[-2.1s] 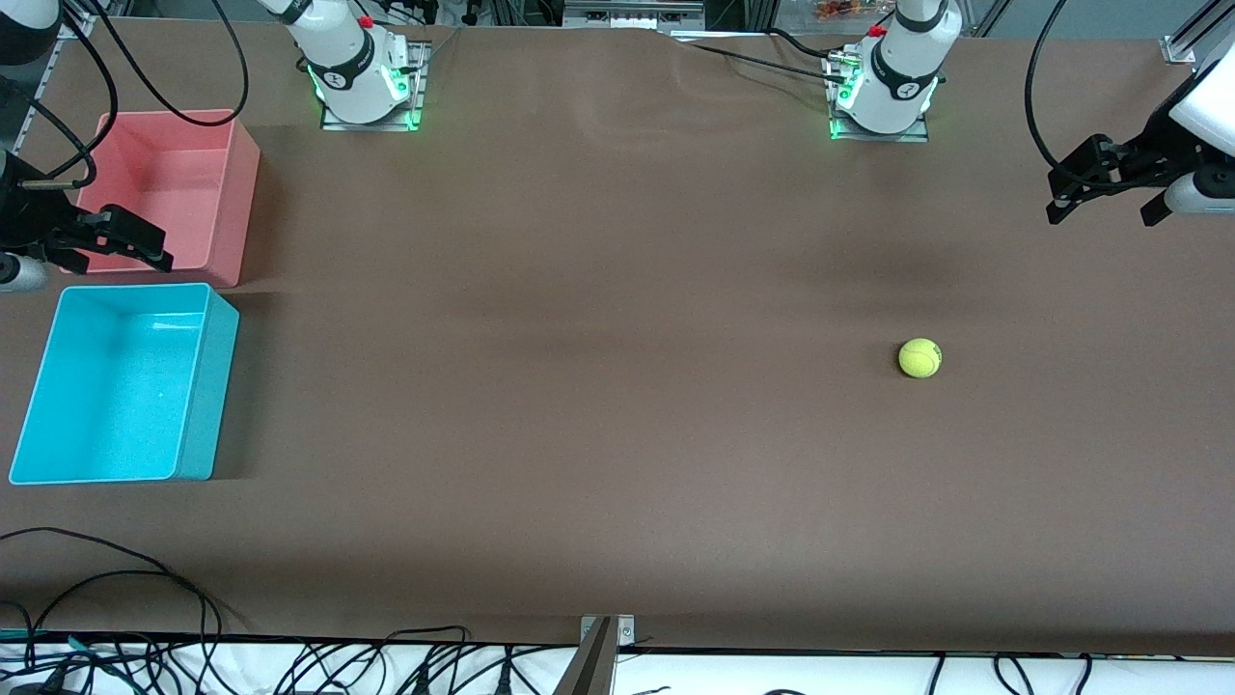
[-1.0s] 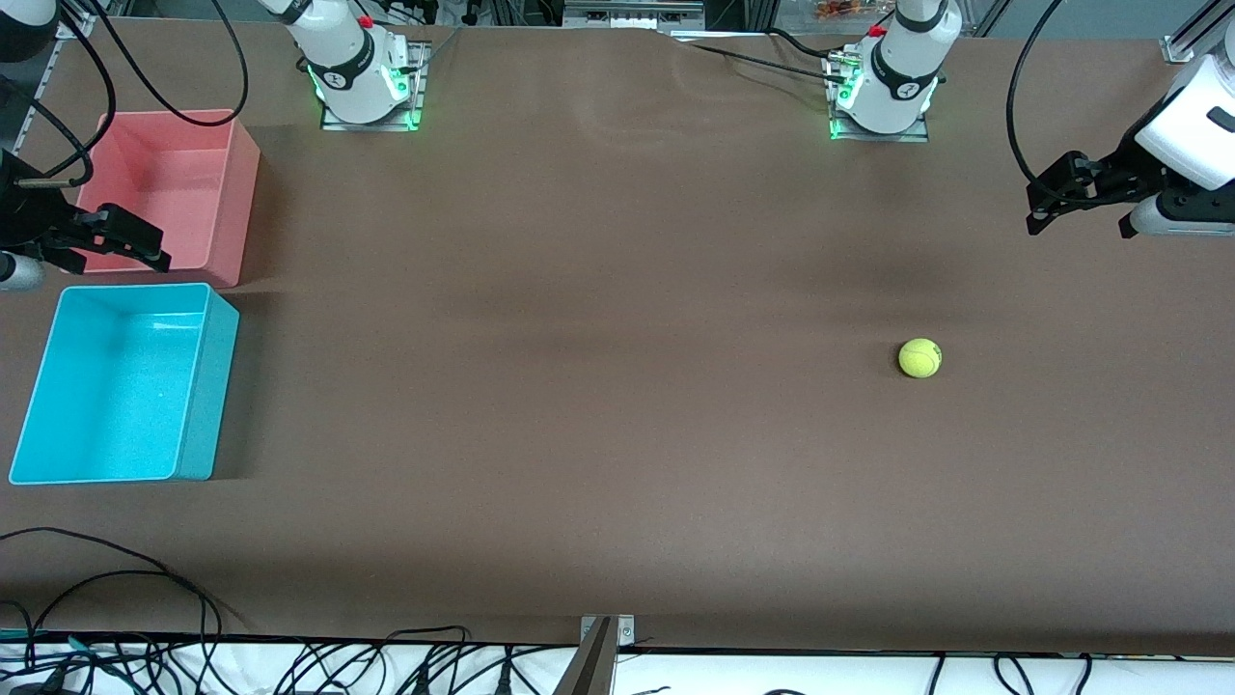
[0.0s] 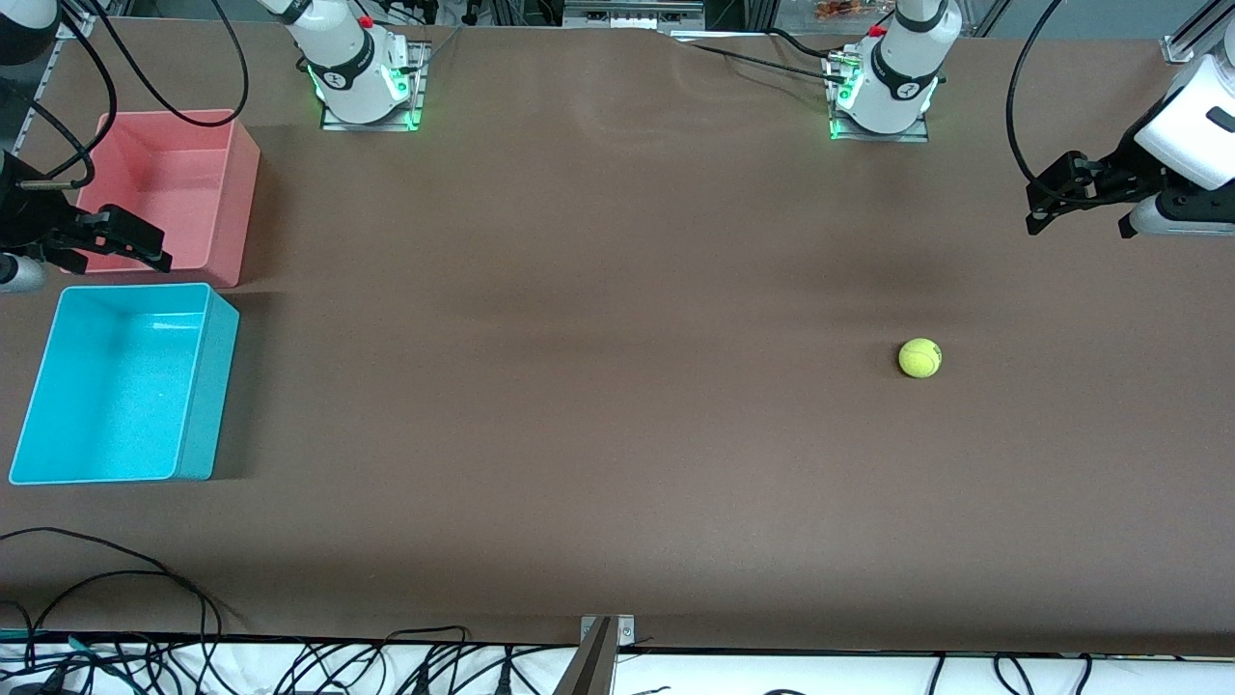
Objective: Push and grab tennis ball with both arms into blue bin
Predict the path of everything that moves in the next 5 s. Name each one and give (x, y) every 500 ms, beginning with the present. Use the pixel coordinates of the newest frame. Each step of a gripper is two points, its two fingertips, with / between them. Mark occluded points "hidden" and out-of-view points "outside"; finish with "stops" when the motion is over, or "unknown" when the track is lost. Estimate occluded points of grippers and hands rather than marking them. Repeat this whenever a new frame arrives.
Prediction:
robot's left gripper: (1036, 225)/(1121, 228) (1035, 225)/(1120, 228) (1035, 225)/(1120, 228) (1036, 225)/(1121, 228) (1039, 225)/(1123, 228) (1039, 225)/(1123, 228) (1038, 225)/(1122, 228) (1036, 225)/(1120, 228) (1029, 234)/(1111, 237) (1011, 249)/(1087, 250) (1000, 260)/(1074, 261)

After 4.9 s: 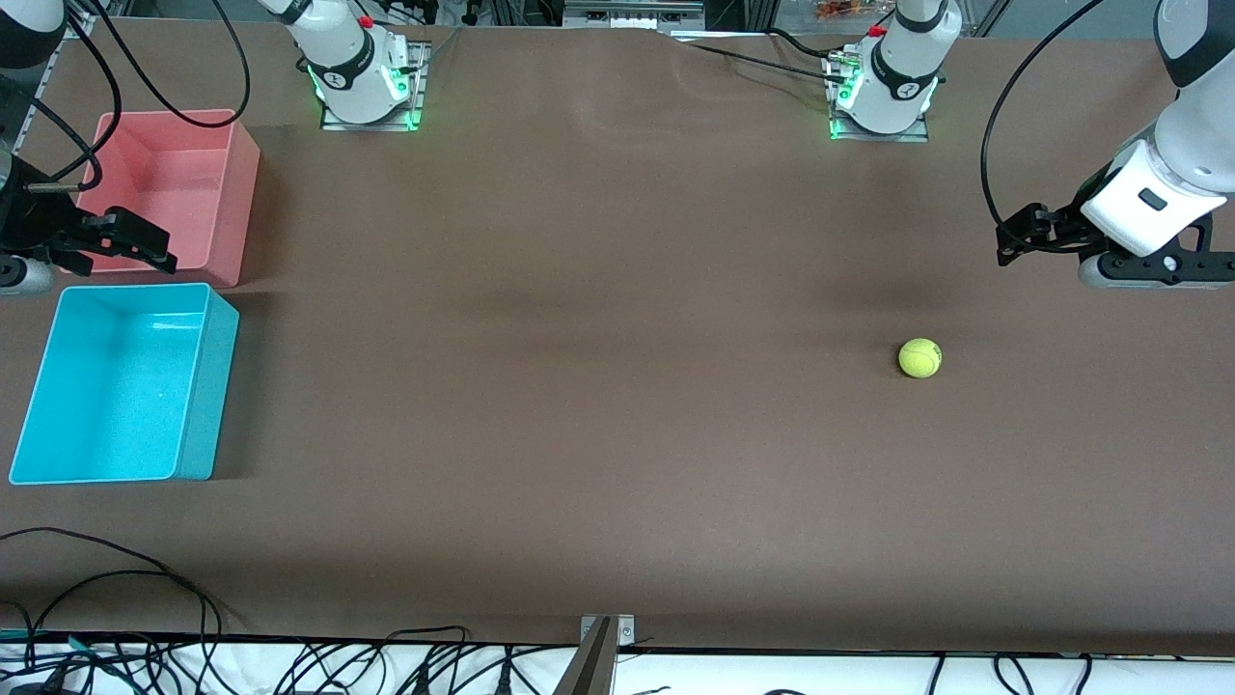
robot's left gripper: (1005, 256)/(1080, 257) (988, 276)/(1059, 277) (974, 309)/(1041, 310) (978, 321)/(1042, 333) (976, 316)/(1026, 344) (1009, 330)/(1015, 337) (1009, 343)/(1009, 343) (1000, 360)/(1001, 361) (988, 360)/(988, 360) (974, 357)/(975, 358) (956, 355)/(957, 355)

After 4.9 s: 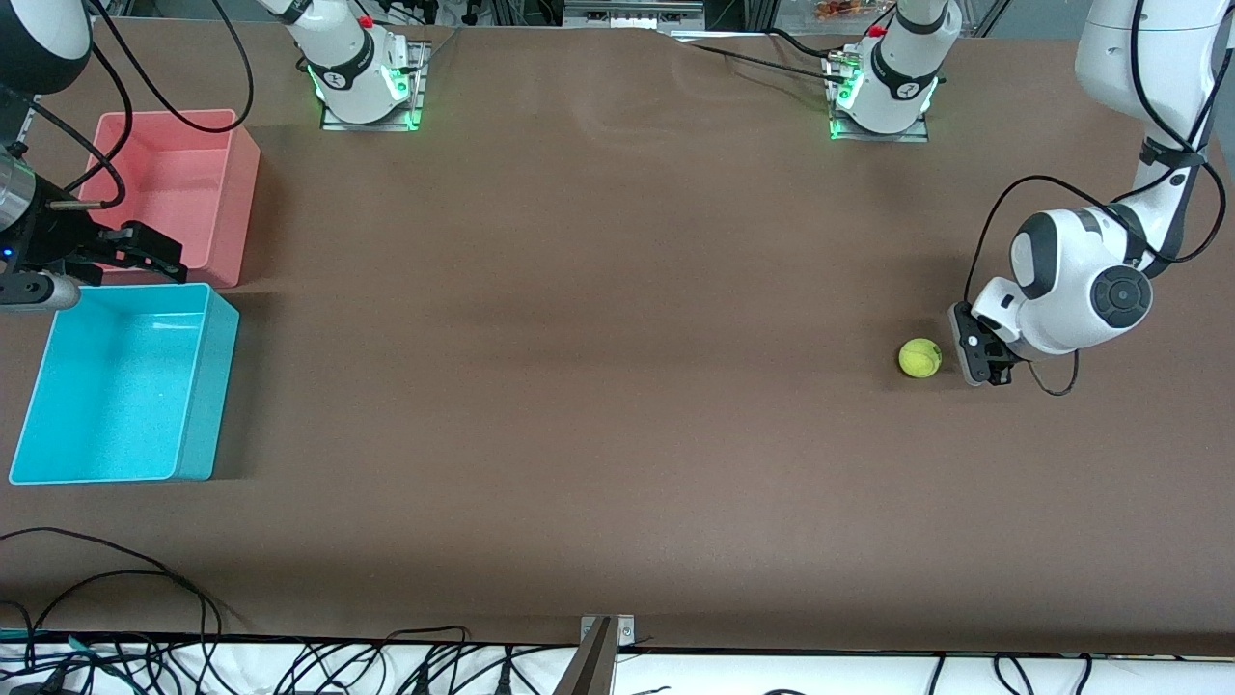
yellow tennis ball: (920, 357) (907, 359) (894, 362) (840, 372) (722, 395) (603, 419) (508, 435) (431, 445) (353, 455) (297, 468) (259, 480)
robot's left gripper: (965, 355)/(965, 355) (951, 354)/(951, 355) (949, 356)/(949, 357) (865, 360)/(866, 360) (882, 367)/(886, 372) (903, 335)/(929, 371) (926, 314)/(967, 360) (947, 307)/(997, 351) (980, 302)/(1039, 342) (996, 280)/(1060, 319) (1014, 243)/(1086, 274)
robot's right gripper: (102, 278)/(179, 276) (124, 281)/(200, 277) (136, 282)/(211, 276) (142, 280)/(217, 274) (145, 280)/(220, 274) (167, 289)/(240, 282) (205, 314)/(273, 305) (255, 338)/(317, 323) (266, 379)/(321, 354) (248, 435)/(297, 398) (220, 479)/(258, 431)

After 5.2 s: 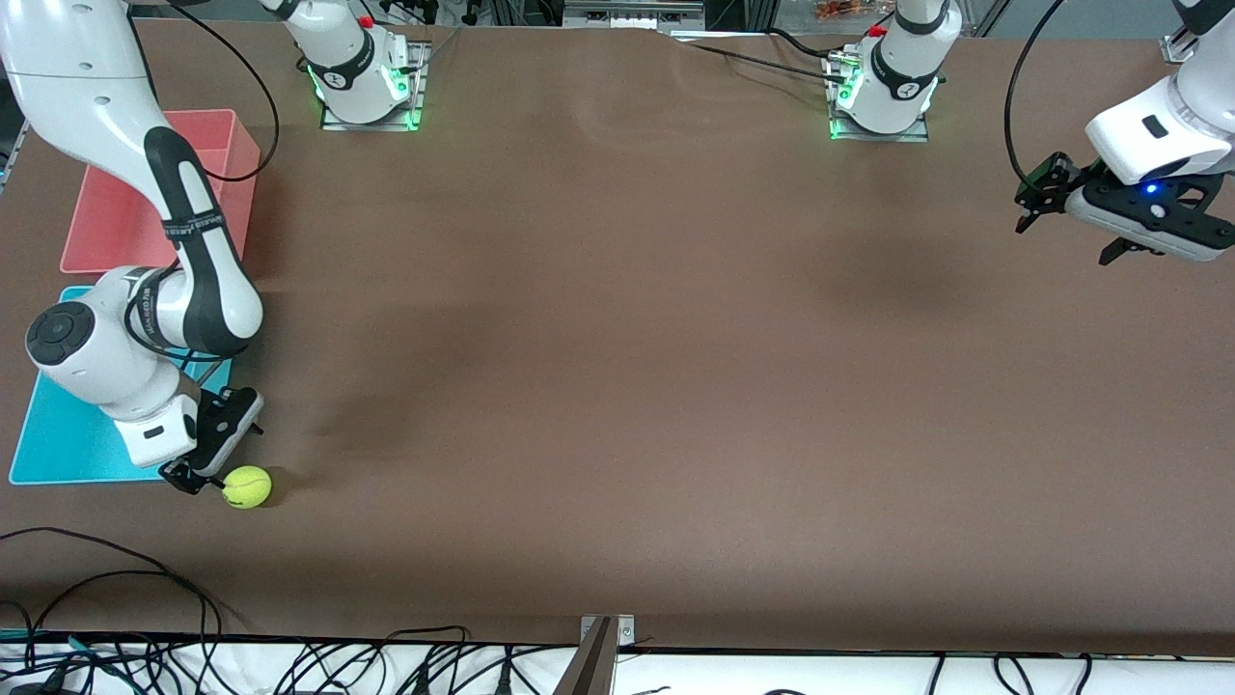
yellow tennis ball: (247, 486) (231, 497) (226, 500) (226, 500) (229, 501) (217, 466) (186, 408) (151, 349) (144, 337) (148, 343) (154, 350)
robot's left gripper: (1026, 226)/(1102, 254) (1028, 202)/(1109, 224) (1029, 187)/(1114, 200) (1003, 228)/(1084, 234) (1009, 228)/(1090, 233) (1010, 228)/(1091, 231) (1015, 229)/(1095, 231) (1025, 230)/(1106, 232) stops
robot's right gripper: (219, 483)/(252, 434) (207, 504)/(231, 453) (211, 517)/(233, 466) (213, 524)/(232, 478) (220, 523)/(237, 488) (213, 490)/(233, 452) (153, 423)/(183, 386) (136, 364)/(167, 330) (122, 345)/(149, 312) (141, 360)/(161, 328) (147, 366)/(166, 335)

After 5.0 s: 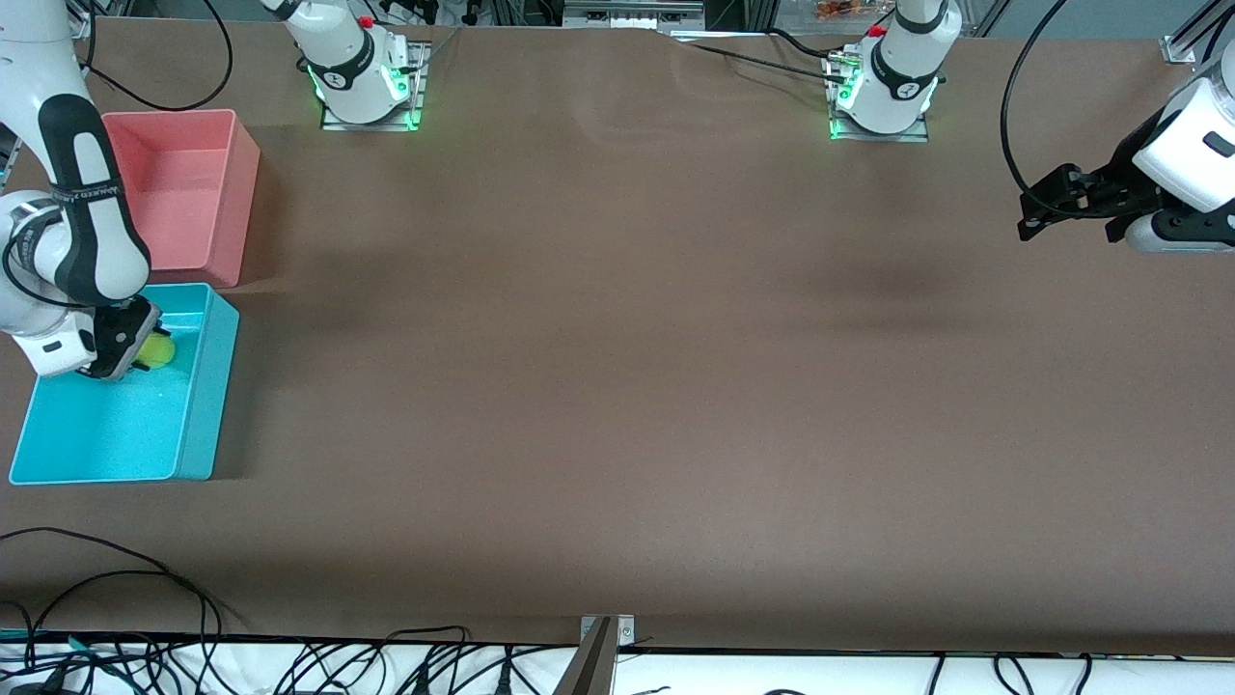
robot's right gripper: (145, 366)/(164, 335) (159, 375)/(180, 338) (128, 382)/(162, 334) (159, 337)/(204, 292) (183, 327)/(237, 287) (173, 318)/(235, 286) (130, 280)/(204, 265) (104, 249)/(182, 247) (105, 255)/(182, 258) (106, 268)/(184, 268) (109, 271)/(187, 271)

